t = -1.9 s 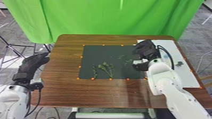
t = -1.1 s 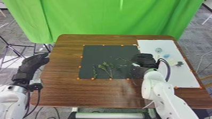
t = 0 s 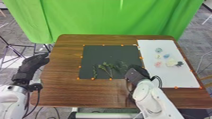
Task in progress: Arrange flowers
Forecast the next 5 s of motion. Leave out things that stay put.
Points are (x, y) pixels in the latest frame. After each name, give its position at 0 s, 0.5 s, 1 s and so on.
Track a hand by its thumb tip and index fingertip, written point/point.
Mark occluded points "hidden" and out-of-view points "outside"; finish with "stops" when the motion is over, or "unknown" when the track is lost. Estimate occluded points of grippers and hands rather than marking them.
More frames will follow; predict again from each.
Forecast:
dark green forked leafy stem: (123, 68) (122, 68) (121, 69) (143, 60) (154, 54) (153, 54) (150, 53) (146, 51) (140, 52) (133, 55) (129, 59)
left hand: (49, 60)/(48, 54) (50, 60)/(49, 54) (50, 60)/(50, 55) (51, 60)/(50, 55) (51, 60)/(51, 55) (52, 60)/(51, 55) (53, 60)/(52, 55) (53, 60)/(53, 55) (54, 60)/(53, 55) stops
right hand: (129, 70)/(128, 68) (128, 68)/(127, 65) (127, 71)/(127, 68) (148, 61)/(147, 57) (158, 55)/(155, 51) (157, 55)/(155, 50) (155, 54)/(152, 50) (147, 50)/(145, 46) (139, 49)/(138, 46) (132, 53)/(131, 50) (129, 57)/(128, 54)

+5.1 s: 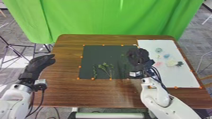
dark green forked leafy stem: (129, 60) (127, 64) (131, 61) (128, 64) (125, 68) (123, 69) stops
right hand: (129, 58)/(128, 55) (127, 62)/(125, 59) (131, 59)/(129, 56) (128, 62)/(127, 59) (126, 66)/(124, 63) (125, 67)/(123, 63) (124, 68)/(124, 61) (141, 47)/(147, 37) (148, 55)/(153, 47) (151, 62)/(155, 56) (154, 67)/(156, 61)

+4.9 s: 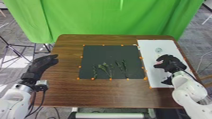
pink flower: (158, 64) hidden hidden (119, 47) (87, 61) (80, 69) (82, 69) (84, 70) (87, 69) stops
left hand: (58, 60)/(58, 55) (58, 60)/(58, 55) (52, 57)/(51, 52) (36, 53)/(35, 48) (43, 55)/(41, 49) (46, 54)/(45, 49) (48, 54)/(47, 49) (48, 54)/(47, 49) (49, 55)/(48, 50) (50, 56)/(49, 51) (49, 58)/(48, 52)
right hand: (154, 66)/(156, 60) (155, 68)/(156, 64) (155, 61)/(155, 59) (121, 49)/(121, 46) (87, 62)/(86, 59) (79, 69)/(78, 67) (82, 70)/(80, 67) (84, 70)/(82, 68) (88, 71)/(84, 67) (93, 64)/(89, 59) (128, 39)/(132, 27)

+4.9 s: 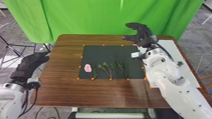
large white flower: hidden (171, 63) (171, 63) (171, 63) (171, 63) (141, 57) (110, 52) (93, 53) (92, 58) (93, 60) (92, 61)
left hand: (49, 58)/(48, 52) (50, 59)/(49, 53) (50, 60)/(49, 55) (51, 62)/(50, 57) (51, 62)/(50, 56) (51, 61)/(50, 56) (52, 60)/(51, 55) (52, 60)/(51, 54) (53, 59)/(52, 53) stops
right hand: (123, 38)/(126, 25) (166, 50)/(174, 41) (167, 59)/(174, 53) (167, 67)/(171, 60) (167, 66)/(170, 62) (138, 60)/(140, 55) (109, 53)/(110, 49) (93, 54)/(94, 49) (92, 59)/(92, 54) (93, 62)/(93, 57) (93, 62)/(92, 58)

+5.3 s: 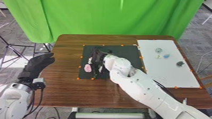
dark grey-blue flower: (180, 64) (180, 64) (180, 64) (180, 64) (180, 64) hidden hidden hidden (102, 59) (101, 61) (102, 63)
left hand: (54, 59)/(53, 54) (54, 59)/(53, 54) (54, 61)/(53, 56) (53, 62)/(52, 57) (53, 63)/(52, 58) (53, 63)/(53, 58) (53, 64)/(53, 58) (54, 64)/(53, 58) (54, 63)/(53, 58) stops
right hand: (93, 63)/(91, 58) (93, 59)/(89, 53) (131, 48)/(134, 42) (163, 44)/(171, 38) (169, 63)/(177, 57) (173, 68)/(177, 63) (168, 60)/(169, 58) (130, 49)/(130, 47) (100, 59)/(99, 56) (100, 62)/(99, 59) (101, 64)/(99, 61)

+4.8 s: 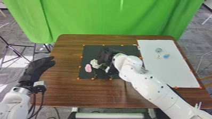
small cream flower: (158, 57) (158, 57) (158, 57) (158, 57) hidden hidden hidden (156, 58) (155, 52) (124, 48) (111, 53)
right hand: (100, 64)/(98, 61) (102, 65)/(100, 62) (103, 65)/(101, 62) (108, 55)/(106, 46) (121, 38)/(126, 22) (146, 51)/(153, 40) (153, 60)/(157, 50) (154, 60)/(156, 55) (153, 54)/(155, 50) (125, 50)/(126, 46) (112, 55)/(113, 51)

